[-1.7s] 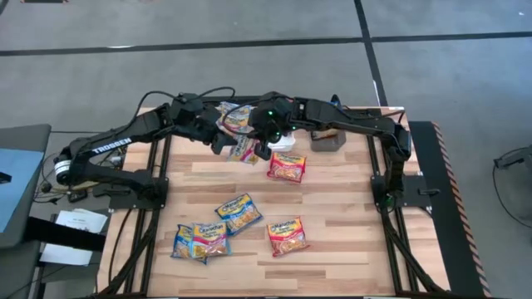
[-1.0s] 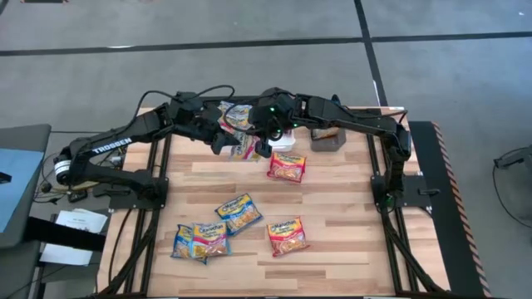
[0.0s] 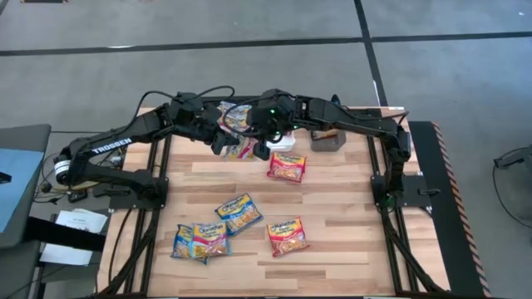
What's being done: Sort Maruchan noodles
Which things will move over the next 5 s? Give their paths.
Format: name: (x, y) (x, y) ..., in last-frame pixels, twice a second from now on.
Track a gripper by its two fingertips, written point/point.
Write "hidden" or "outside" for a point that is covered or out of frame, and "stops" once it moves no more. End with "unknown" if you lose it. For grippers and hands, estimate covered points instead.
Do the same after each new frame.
light blue and pink noodle packet: (241, 145) (238, 136) (235, 127) (229, 117) (228, 113) (233, 119) (231, 124) (232, 130) stops
robot's left gripper: (236, 137)/(239, 141) (237, 139)/(238, 141) (233, 136)/(235, 138) (218, 114)/(220, 118) (216, 106)/(218, 109) (224, 117)/(224, 121) (225, 123)/(225, 127) (229, 123)/(229, 128) (227, 118)/(227, 127) (224, 111)/(226, 120) (221, 121)/(224, 129)
robot's right gripper: (243, 135)/(243, 135) (242, 137)/(243, 134) (253, 127)/(255, 121) (262, 123)/(264, 117) (263, 125)/(264, 119) (263, 126)/(265, 120) (264, 125)/(265, 120) (264, 125)/(266, 119) (264, 125)/(266, 119) (269, 127)/(270, 122) (289, 129)/(290, 124)

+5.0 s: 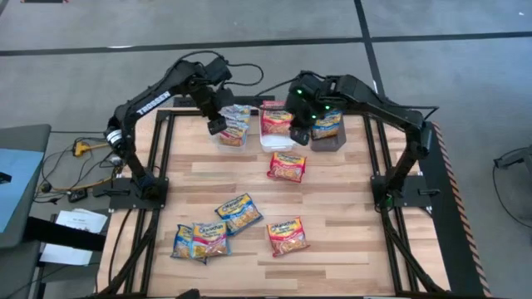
red noodle packet: (287, 168) (287, 168) (287, 168) (287, 168) (287, 168) (287, 168) (287, 168) (287, 168) (285, 168) (277, 167) (276, 170)
robot's left gripper: (221, 121)/(224, 129) (215, 115)/(219, 123) (212, 116)/(216, 124) (214, 120)/(217, 128) (212, 122)/(215, 130) stops
robot's right gripper: (289, 129)/(290, 124) (305, 132)/(308, 128) (313, 146)/(317, 144) (315, 158)/(319, 158) (312, 164)/(316, 164) (311, 172)/(315, 171) (307, 171)/(314, 172) (306, 167)/(312, 170) (294, 169)/(300, 172) (287, 171)/(291, 174) (288, 178)/(288, 178)

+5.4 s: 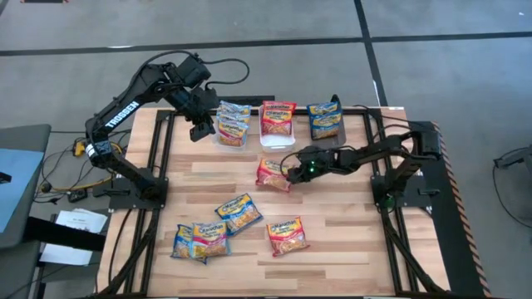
red noodle packet: (274, 174) (269, 170) (266, 147) (274, 123) (276, 118) (275, 120) (274, 122) (274, 127) (274, 128) stops
robot's right gripper: (286, 179)/(286, 179) (281, 173)/(281, 173) (278, 147)/(278, 147) (290, 119)/(290, 119) (288, 122)/(288, 122) (287, 125)/(288, 125) (287, 125)/(288, 124) (284, 129)/(288, 126) (283, 132)/(287, 131) (282, 129)/(286, 127) (273, 120)/(276, 117)

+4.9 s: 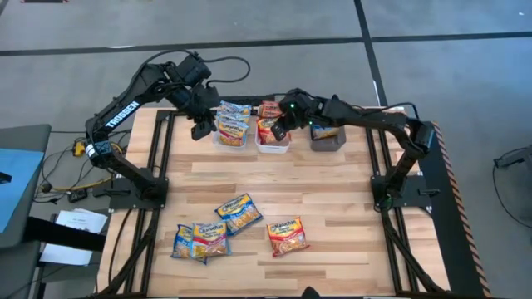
robot's left gripper: (215, 120)/(216, 129) (227, 116)/(228, 125) (230, 123)/(230, 132) (229, 121)/(229, 130) (229, 121)/(229, 130) (229, 121)/(229, 130) (229, 121)/(229, 130) (223, 120)/(223, 129) (197, 125)/(200, 133) (195, 133)/(198, 140) (195, 141)/(197, 149)
robot's right gripper: (275, 123)/(278, 120) (274, 108)/(277, 104) (275, 122)/(277, 119) (277, 134)/(279, 131) (280, 142)/(283, 138) (280, 137)/(283, 134) (280, 144)/(283, 141) (283, 141)/(286, 137) (287, 134)/(290, 131) (287, 142)/(291, 139) (305, 189)/(308, 184)

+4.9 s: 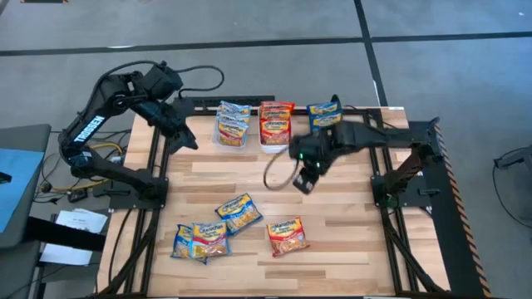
dark blue noodle packet: (239, 214) (239, 214) (239, 214) (239, 214) (239, 214) (239, 214) (240, 215) (247, 217) (249, 215) (247, 208) (249, 197)
robot's left gripper: (196, 139)/(198, 146) (201, 153)/(202, 164) (209, 172)/(209, 183) (230, 180)/(232, 191) (232, 184)/(236, 192) (239, 200)/(243, 209) (240, 211)/(243, 220) (243, 212)/(246, 218) (246, 216)/(246, 216) (248, 208)/(248, 208) (249, 199)/(249, 199)
robot's right gripper: (302, 181)/(306, 176) (320, 212)/(323, 207) (335, 231)/(339, 226) (340, 225)/(345, 220) (340, 222)/(345, 218) (339, 221)/(344, 216) (337, 217)/(341, 213) (336, 217)/(341, 213) (334, 215)/(339, 211) (329, 205)/(334, 201) (307, 191)/(311, 188)

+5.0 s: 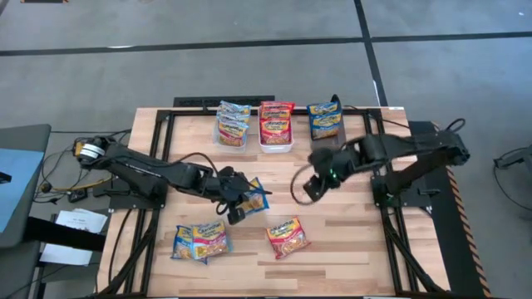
dark blue noodle packet: (249, 197) (250, 193) (251, 191) (252, 189) (253, 188) (255, 188) (256, 190) (259, 193) (265, 194) (281, 163) (296, 132)
robot's left gripper: (249, 199)/(249, 199) (249, 194)/(249, 194) (250, 193)/(250, 193) (253, 192)/(253, 192) (254, 189)/(254, 189) (257, 185)/(257, 185) (257, 188)/(257, 188) (256, 193)/(257, 197) (258, 188)/(259, 192) (247, 153)/(248, 158) (240, 118)/(242, 124)
robot's right gripper: (307, 191)/(311, 188) (282, 166)/(285, 164) (275, 154)/(278, 152) (267, 169)/(274, 167) (259, 181)/(266, 178) (259, 180)/(263, 178) (261, 180)/(261, 180) (262, 184)/(263, 184) (268, 186)/(268, 185) (283, 162)/(283, 162) (303, 127)/(303, 127)

